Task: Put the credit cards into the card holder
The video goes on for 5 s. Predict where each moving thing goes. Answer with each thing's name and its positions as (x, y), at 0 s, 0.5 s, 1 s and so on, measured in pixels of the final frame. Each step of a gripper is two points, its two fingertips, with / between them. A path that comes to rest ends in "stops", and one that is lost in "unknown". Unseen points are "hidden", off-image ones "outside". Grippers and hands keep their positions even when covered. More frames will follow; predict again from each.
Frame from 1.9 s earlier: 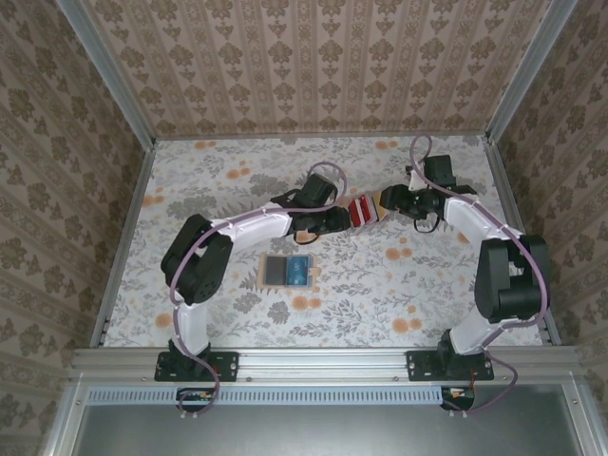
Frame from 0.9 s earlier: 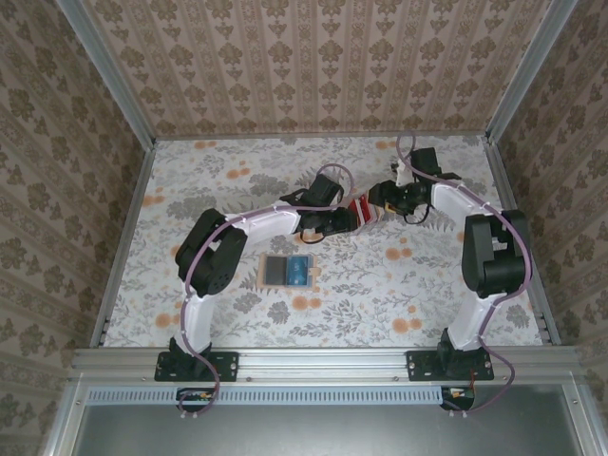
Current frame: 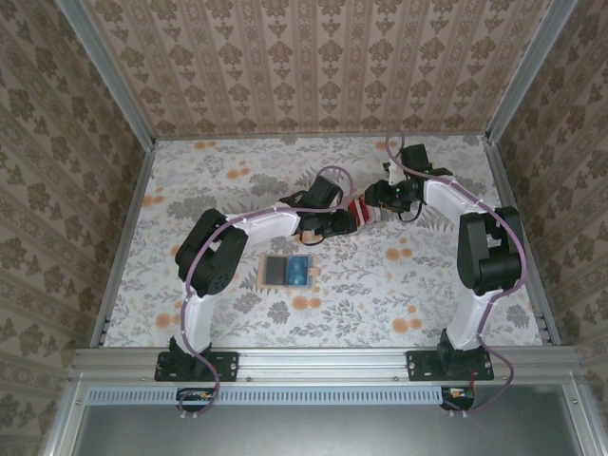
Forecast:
blue credit card: hidden hidden hidden hidden (381, 202) (375, 210) (364, 217) (352, 223) (345, 226) (339, 227) (333, 226)
robot's left gripper: (341, 230)/(353, 228) (341, 230)/(353, 228) (341, 230)/(353, 228) (342, 231)/(353, 228) (342, 225)/(353, 222) (334, 231)/(343, 228) (338, 230)/(346, 228) (335, 227)/(343, 225) (332, 227)/(339, 224) (332, 226)/(335, 225) (328, 224)/(328, 224)
robot's right gripper: (365, 202)/(378, 206) (366, 201)/(377, 204) (372, 202)/(376, 203) (379, 201)/(380, 201) (388, 200)/(388, 200) (374, 220)/(375, 220) (355, 230)/(356, 230) (356, 227)/(356, 228) (351, 226)/(351, 226) (344, 231)/(345, 231) (340, 229)/(345, 233)

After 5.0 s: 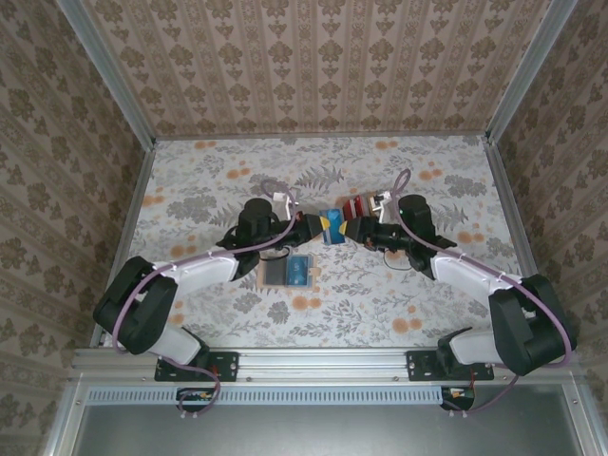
blue credit card: (333, 226) (330, 236) (328, 236) (308, 263) (297, 271) (295, 266) (296, 264) (295, 264) stops
robot's left gripper: (327, 224)/(327, 224) (325, 232)/(325, 232) (321, 233)/(322, 232) (271, 244)/(279, 240) (251, 278)/(259, 274) (255, 282)/(261, 278) stops
robot's right gripper: (340, 229)/(345, 233) (336, 232)/(340, 236) (332, 232)/(332, 232) (308, 263)/(308, 263) (297, 266)/(298, 267) (298, 262)/(298, 262) (295, 259)/(296, 259) (294, 260)/(295, 260) stops

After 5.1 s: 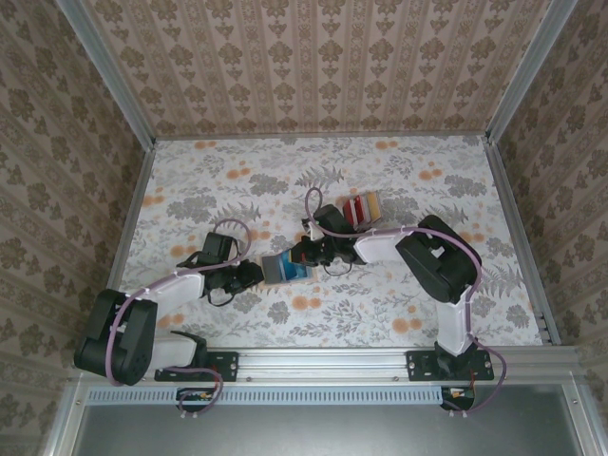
blue credit card: (290, 264) (287, 264) (279, 265) (275, 267) (277, 269) (290, 272) (297, 274) (297, 276) stops
beige card holder with clear sleeves: (286, 268) (286, 268) (283, 266) (282, 266) (286, 267) (298, 270) (305, 272) stops
robot's left gripper: (257, 281)/(262, 278) (257, 280)/(262, 278) (257, 281)/(263, 278) (257, 281)/(263, 278) (258, 280)/(263, 278) (260, 279)/(265, 277) (260, 276)/(266, 273) (271, 272)/(277, 270) (291, 272)/(297, 271) (301, 272)/(308, 271) (298, 275)/(304, 274)
robot's right gripper: (290, 260)/(290, 260) (286, 261)/(287, 261) (278, 261)/(279, 261) (274, 264)/(275, 264) (273, 267)/(282, 267) (287, 266)/(298, 265) (302, 261)/(314, 260) (317, 262)/(328, 262) (324, 266)/(336, 265) (324, 269)/(336, 269) (330, 264)/(336, 263)

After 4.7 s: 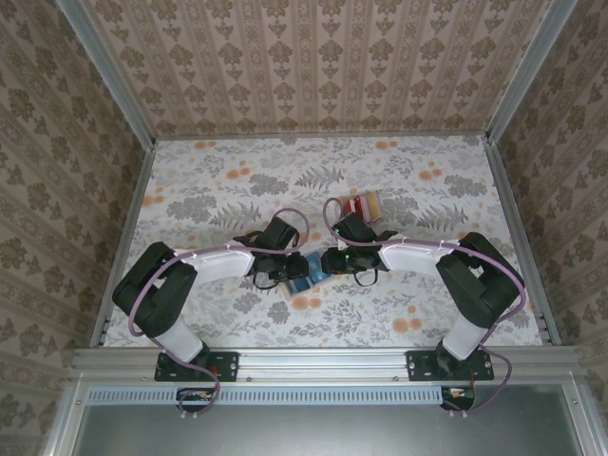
blue credit card: (296, 278) (294, 281) (291, 285) (285, 289) (280, 290) (276, 288) (278, 285) (281, 282) stops
beige card holder with clear sleeves: (305, 274) (302, 275) (298, 278) (294, 283) (289, 284) (286, 282) (289, 281) (293, 281) stops
robot's left gripper: (299, 275)/(305, 273) (295, 277)/(301, 276) (292, 280)/(297, 278) (282, 287)/(288, 285) (277, 286)/(283, 284) (272, 284)/(278, 282) (273, 282)/(279, 280) (279, 277)/(285, 275) (281, 276)/(287, 274) (288, 279)/(294, 278) (294, 282)/(297, 281)
robot's right gripper: (325, 266)/(334, 266) (334, 262)/(340, 262) (337, 268)/(345, 268) (311, 268)/(320, 266) (303, 264)/(319, 259) (308, 268)/(319, 263) (325, 275)/(328, 275) (325, 269)/(337, 267) (309, 284)/(320, 283) stops

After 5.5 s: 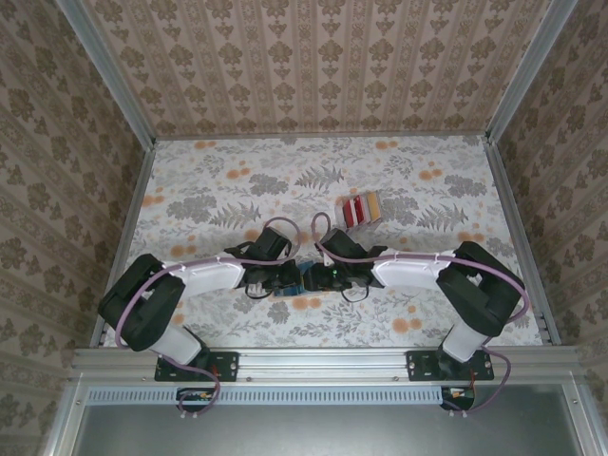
robot's left gripper: (295, 282)/(298, 281) (296, 281)/(298, 281) (289, 281)/(296, 280) (271, 281)/(278, 279) (247, 281)/(253, 278) (244, 287)/(250, 283) (246, 290)/(253, 285) (249, 290)/(255, 286) (255, 285)/(262, 281) (269, 271)/(277, 267) (277, 267)/(285, 264)
robot's right gripper: (306, 284)/(319, 284) (301, 277)/(313, 277) (295, 276)/(307, 277) (278, 277)/(290, 278) (263, 282)/(275, 283) (280, 278)/(293, 277) (308, 271)/(321, 271) (320, 271)/(334, 270) (354, 247)/(369, 248) (376, 204)/(390, 208) (370, 199)/(383, 204)

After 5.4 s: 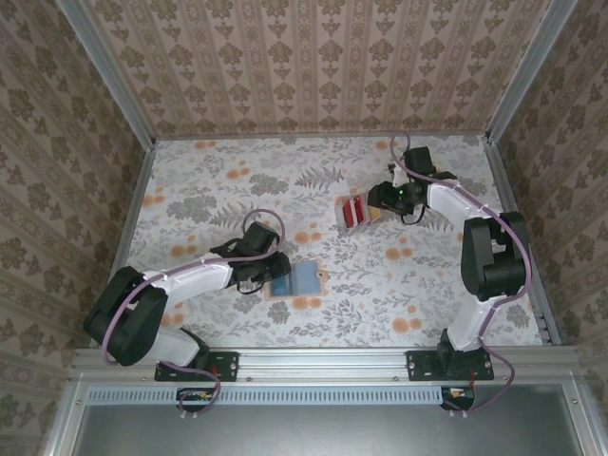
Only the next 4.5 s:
black credit card: hidden hidden hidden hidden hidden hidden hidden (370, 201) (367, 205) (359, 213)
robot's left gripper: (278, 270)/(286, 267) (279, 270)/(287, 267) (279, 270)/(287, 267) (279, 270)/(287, 267) (280, 271)/(288, 268) (280, 272)/(288, 269) (280, 272)/(288, 269) (282, 272)/(289, 270) (285, 270)/(293, 268) (299, 258)/(306, 256)
robot's right gripper: (369, 203)/(382, 207) (362, 201)/(375, 205) (361, 205)/(375, 208) (359, 204)/(372, 207) (360, 204)/(372, 207) (360, 201)/(371, 204) (364, 203)/(368, 203) (369, 201)/(370, 201) (377, 200)/(377, 200) (363, 216)/(363, 216)

